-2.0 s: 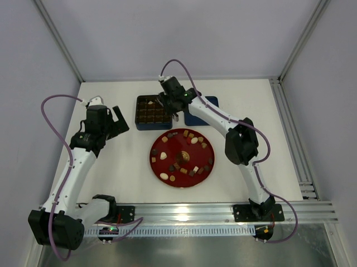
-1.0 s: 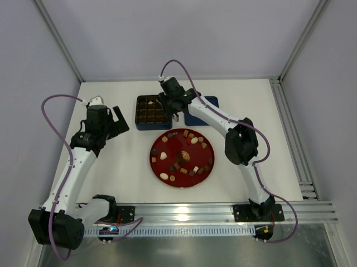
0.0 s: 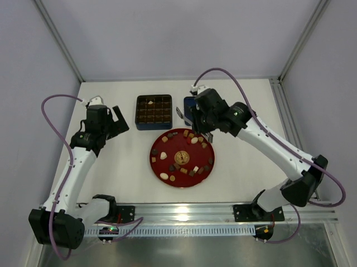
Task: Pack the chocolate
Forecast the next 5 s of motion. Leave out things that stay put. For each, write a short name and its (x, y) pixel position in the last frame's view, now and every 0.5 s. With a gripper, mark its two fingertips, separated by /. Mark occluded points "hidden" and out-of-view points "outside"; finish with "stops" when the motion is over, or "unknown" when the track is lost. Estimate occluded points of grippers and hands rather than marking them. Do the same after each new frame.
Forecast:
metal tongs: (195, 124) (211, 157) (214, 166) (213, 170) (212, 172) (212, 172) (212, 172) (211, 172) (208, 164) (199, 137) (189, 110)
white square chocolate: (196, 169) (196, 169) (196, 169) (196, 169) (196, 169) (196, 169) (196, 169) (196, 169) (193, 159) (185, 129) (177, 99)
robot's right gripper: (193, 129)/(201, 126) (210, 163)/(217, 160) (211, 174)/(218, 170) (211, 176)/(219, 172) (211, 176)/(218, 171) (210, 176)/(218, 171) (210, 175)/(217, 171) (209, 178)/(216, 174) (210, 177)/(215, 174) (208, 167)/(212, 164) (188, 116)/(193, 114)

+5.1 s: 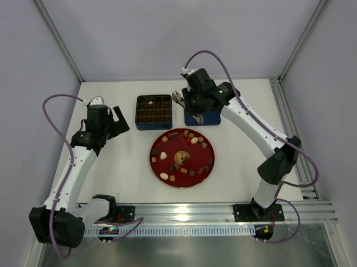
metal tongs: (188, 107) (176, 101) (175, 103) (175, 105) (175, 105) (175, 105) (176, 106) (177, 108) (179, 110) (190, 120) (195, 158)
white square chocolate: (176, 96) (166, 91) (166, 93) (166, 96) (166, 97) (166, 97) (166, 98) (168, 101) stops
robot's right gripper: (186, 112)/(191, 111) (174, 104)/(178, 103) (174, 107)/(178, 106) (174, 109)/(178, 108) (174, 109)/(178, 108) (174, 109)/(179, 108) (174, 109)/(179, 108) (174, 111)/(180, 109) (175, 109)/(182, 107) (188, 124)/(195, 121) (194, 168)/(200, 164)

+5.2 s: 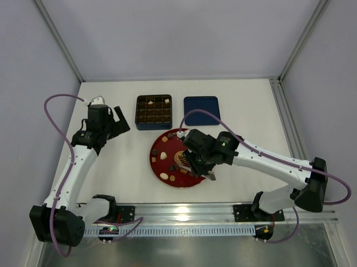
metal tongs: (196, 169) (194, 172) (193, 174) (193, 173) (191, 163) (177, 128) (164, 107) (154, 110) (151, 112) stops
brown rectangular chocolate: (177, 166) (177, 166) (177, 166) (177, 165) (175, 153) (163, 117) (151, 94) (141, 99) (139, 101) stops
robot's right gripper: (194, 174)/(200, 169) (192, 176)/(199, 172) (191, 177)/(198, 173) (192, 178)/(197, 174) (190, 167)/(194, 164) (184, 131)/(188, 129) (162, 111)/(166, 109) (153, 114)/(157, 112) (152, 116)/(155, 114) stops

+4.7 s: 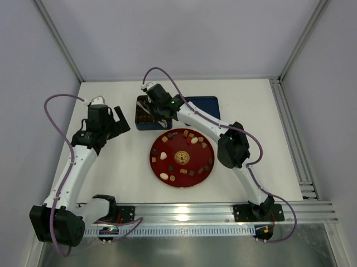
metal tongs: (152, 114) (152, 114) (152, 114) (153, 112) (173, 127) (199, 147) (207, 161) (207, 168) (207, 175) (207, 176) (203, 159)
brown square chocolate: (191, 174) (191, 174) (191, 174) (191, 174) (191, 174) (191, 174) (191, 174) (191, 174) (191, 174) (191, 173) (188, 152)
robot's right gripper: (152, 118)/(156, 116) (152, 118)/(156, 116) (152, 118)/(157, 115) (152, 117)/(157, 115) (162, 110)/(168, 107) (198, 143)/(204, 140) (207, 174)/(212, 169) (208, 180)/(214, 175) (207, 179)/(212, 174) (207, 180)/(212, 175) (202, 167)/(207, 164)

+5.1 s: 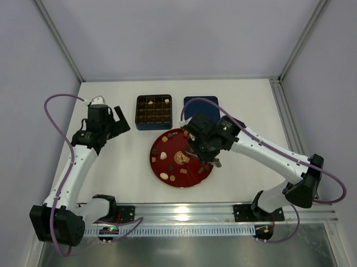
metal tongs: (203, 157) (183, 134) (163, 111) (161, 111) (161, 112) (161, 112) (161, 112) (165, 108) (215, 106) (242, 120) (240, 128)
brown square chocolate: (188, 150) (169, 125) (150, 101) (149, 102) (150, 103) (151, 105) stops
robot's right gripper: (201, 161)/(206, 158) (174, 114)/(179, 112) (162, 113)/(166, 111) (160, 115)/(163, 113) (160, 116)/(164, 114) (159, 116)/(164, 114) (159, 116)/(164, 114) (161, 112)/(167, 109) (208, 100)/(215, 100) (239, 124)/(247, 126) (235, 133)/(244, 137)

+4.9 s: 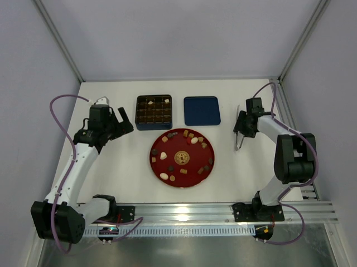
robot's left gripper: (114, 133)/(132, 126) (114, 133)/(132, 126) (115, 133)/(132, 126) (118, 133)/(136, 126) (157, 107)/(174, 106) (170, 106)/(185, 106) (177, 109)/(191, 109) (182, 109)/(196, 109) stops
robot's right gripper: (235, 132)/(244, 136) (233, 136)/(245, 140) (235, 134)/(249, 139) (229, 107)/(244, 111) (219, 102)/(231, 105) (216, 110)/(223, 112) (218, 111)/(222, 111) (220, 112)/(220, 112) (217, 110)/(217, 110) (220, 104)/(220, 104) (221, 104)/(221, 104)

